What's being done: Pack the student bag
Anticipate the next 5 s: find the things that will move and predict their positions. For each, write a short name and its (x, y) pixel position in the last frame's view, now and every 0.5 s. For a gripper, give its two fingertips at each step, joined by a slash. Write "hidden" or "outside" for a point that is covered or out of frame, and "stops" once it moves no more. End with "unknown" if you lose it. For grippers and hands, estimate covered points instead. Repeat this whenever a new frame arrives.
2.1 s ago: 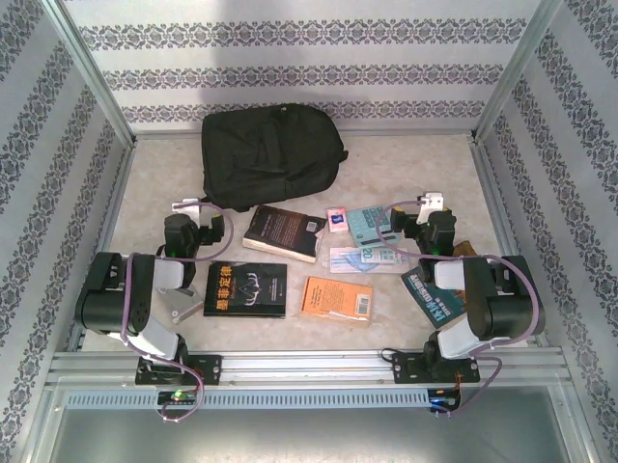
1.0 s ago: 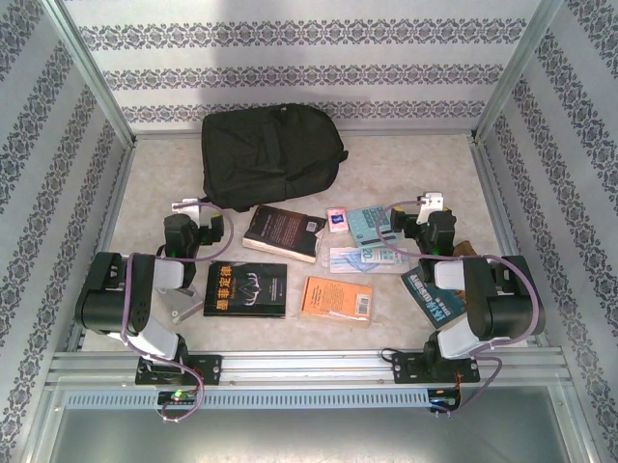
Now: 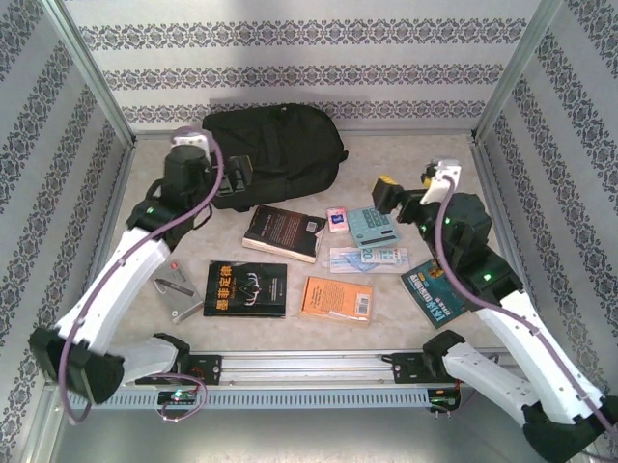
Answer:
black backpack: (269, 155) (269, 155) (269, 155) (266, 157) (262, 160) (259, 170) (256, 188) (255, 194) (255, 195) (259, 189) (272, 177)
robot's left gripper: (205, 168)/(242, 162) (278, 147)/(310, 152) (322, 164)/(339, 177) (325, 171)/(326, 171) (313, 177)/(314, 177) (299, 180)/(299, 180) (288, 222)/(288, 222) (287, 232)/(287, 232) (288, 220)/(295, 239) (238, 190)/(269, 196) (199, 211)/(228, 198)
robot's right gripper: (380, 177)/(419, 176) (376, 204)/(407, 214) (379, 207)/(405, 218) (378, 206)/(402, 216) (387, 196)/(412, 208) (383, 193)/(406, 207) (365, 188)/(382, 208) (318, 196)/(335, 212) (319, 209)/(319, 210) (318, 183)/(319, 184) (325, 194)/(326, 195)

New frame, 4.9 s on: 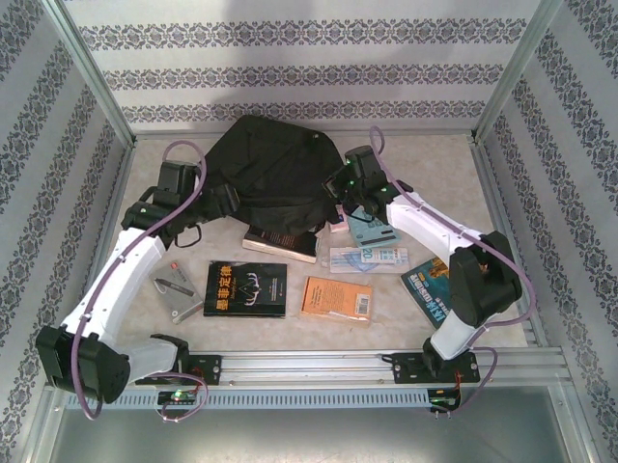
black backpack: (273, 175) (267, 187) (268, 187) (268, 187) (277, 181) (274, 190) (270, 200) (267, 207) stops
robot's left gripper: (202, 209)/(232, 199) (204, 219)/(231, 203) (211, 229)/(234, 213) (215, 230)/(236, 214) (223, 224)/(242, 209) (211, 181)/(236, 165) (233, 198)/(257, 185) (265, 208)/(285, 194) (273, 211)/(292, 197) (274, 217)/(293, 203) (278, 220)/(295, 205)
robot's right gripper: (327, 186)/(328, 187) (301, 213)/(317, 224) (334, 170)/(354, 177) (322, 157)/(341, 161) (320, 165)/(322, 166) (324, 178)/(327, 180) (324, 205)/(338, 214) (323, 200)/(333, 207) (319, 206)/(325, 210) (317, 212)/(323, 216) (316, 212)/(316, 213)

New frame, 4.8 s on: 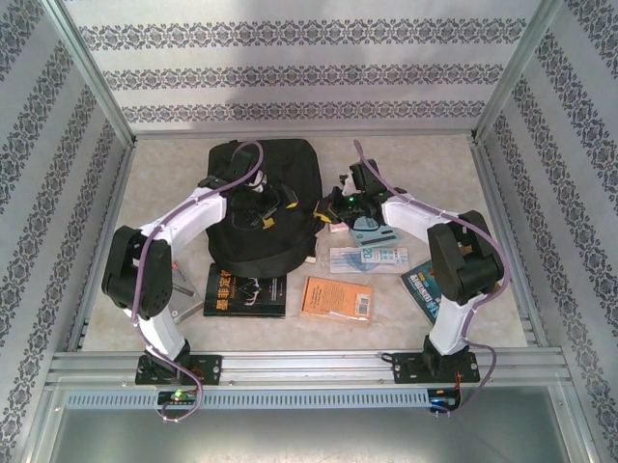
black backpack: (265, 207) (264, 207) (264, 207) (264, 207) (264, 207) (264, 207) (264, 207) (269, 197) (277, 184) (281, 182) (289, 180)
robot's left gripper: (276, 220)/(294, 205) (290, 217)/(302, 204) (297, 210)/(303, 202) (301, 209)/(305, 203) (305, 206)/(305, 206) (304, 207)/(305, 206) (303, 208)/(303, 207) (296, 206)/(297, 206) (282, 216)/(283, 216) (280, 212)/(280, 212) (312, 196)/(313, 196)
robot's right gripper: (316, 213)/(316, 213) (313, 211)/(314, 212) (313, 210)/(313, 211) (313, 211)/(314, 212) (313, 210)/(315, 214) (316, 198)/(327, 210) (314, 206)/(315, 207) (317, 193)/(318, 194) (331, 176)/(332, 177) (337, 164)/(348, 175) (354, 177)/(365, 192)

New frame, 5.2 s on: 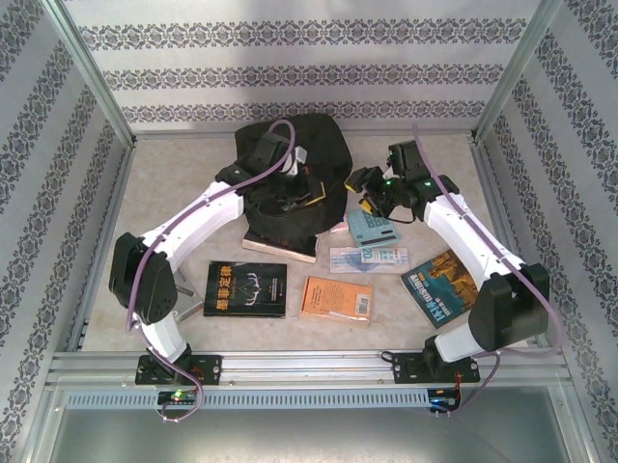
black backpack: (294, 177) (298, 181) (299, 180) (313, 177) (305, 174) (314, 176) (321, 177) (321, 177) (315, 173) (311, 170) (311, 167)
robot's left gripper: (323, 195)/(323, 195) (333, 203)/(334, 202) (324, 206)/(324, 206) (296, 210)/(296, 210) (281, 203)/(282, 203) (302, 201)/(302, 201) (328, 207)/(329, 207) (310, 206)/(310, 206) (290, 195)/(290, 195) (286, 191)/(286, 190) (285, 174)/(285, 174)
robot's right gripper: (349, 186)/(360, 201) (334, 194)/(342, 204) (345, 203)/(346, 204) (361, 201)/(361, 202) (357, 181)/(366, 188) (350, 188)/(363, 203) (347, 210)/(351, 216) (355, 216)/(355, 216) (349, 209)/(350, 209) (349, 202)/(350, 202) (345, 196)/(345, 196)

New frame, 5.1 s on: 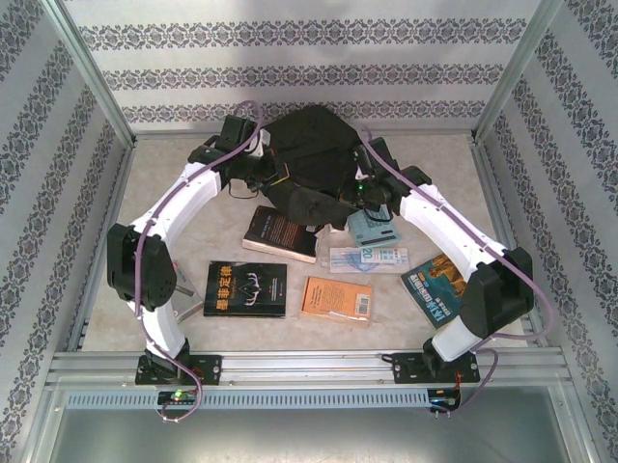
black backpack: (311, 166) (299, 162) (286, 158) (274, 154) (271, 156) (268, 158) stops
pink tissue pack: (337, 220) (337, 220) (337, 220) (337, 220) (337, 220) (337, 220) (337, 220) (339, 220) (348, 219) (365, 209) (364, 215)
teal calculator: (373, 227) (373, 227) (373, 227) (373, 227) (373, 227) (373, 227) (372, 227) (373, 227) (381, 227) (387, 227) (387, 227)
robot's left gripper: (285, 175)/(285, 175) (264, 179)/(265, 178) (253, 175)/(253, 175) (220, 183)/(239, 168) (218, 185)/(239, 167) (223, 186)/(244, 170) (224, 190)/(245, 175) (228, 190)/(249, 176) (264, 164)/(289, 159) (304, 167)/(326, 174) (312, 172)/(318, 174)
robot's right gripper: (344, 196)/(345, 196) (350, 202)/(351, 202) (349, 194)/(349, 194) (324, 157)/(324, 157) (324, 164)/(334, 167) (329, 184)/(348, 184) (330, 218)/(349, 216) (329, 222)/(347, 219) (351, 217)/(363, 217) (361, 204)/(372, 207) (358, 211)/(369, 214)

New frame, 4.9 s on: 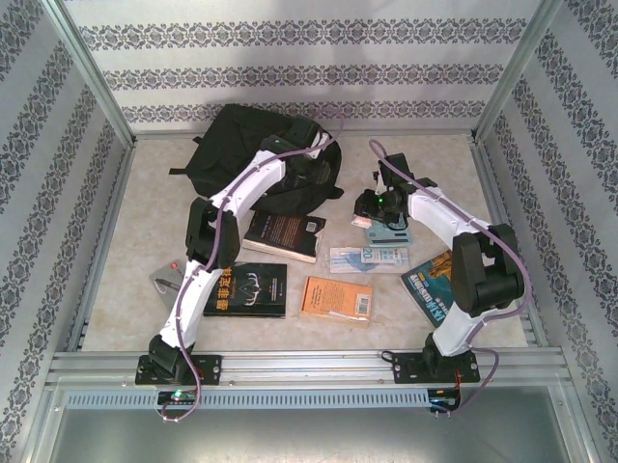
black backpack: (265, 160) (264, 161) (286, 175) (286, 194) (286, 195) (286, 195) (279, 181) (275, 173) (273, 177) (272, 183) (272, 183)
pink tissue pack: (364, 216) (363, 209) (347, 176) (317, 178) (316, 183) (318, 189) (313, 178) (273, 175) hidden hidden hidden
robot's left gripper: (308, 170)/(321, 175) (311, 170)/(312, 171) (294, 142)/(295, 142) (284, 171)/(294, 172) (285, 155)/(306, 154) (305, 165)/(306, 165) (288, 128)/(290, 128) (278, 117)/(279, 117) (273, 125)/(274, 124) (278, 136)/(279, 135) (278, 134)/(278, 134)
robot's right gripper: (359, 211)/(370, 214) (359, 204)/(369, 207) (347, 176)/(355, 181) (316, 175)/(323, 180) (313, 181)/(320, 186) (316, 186)/(322, 191) (319, 181)/(326, 188) (286, 156)/(305, 172) (334, 176)/(358, 183) (390, 239)/(400, 258) (390, 237)/(393, 251)

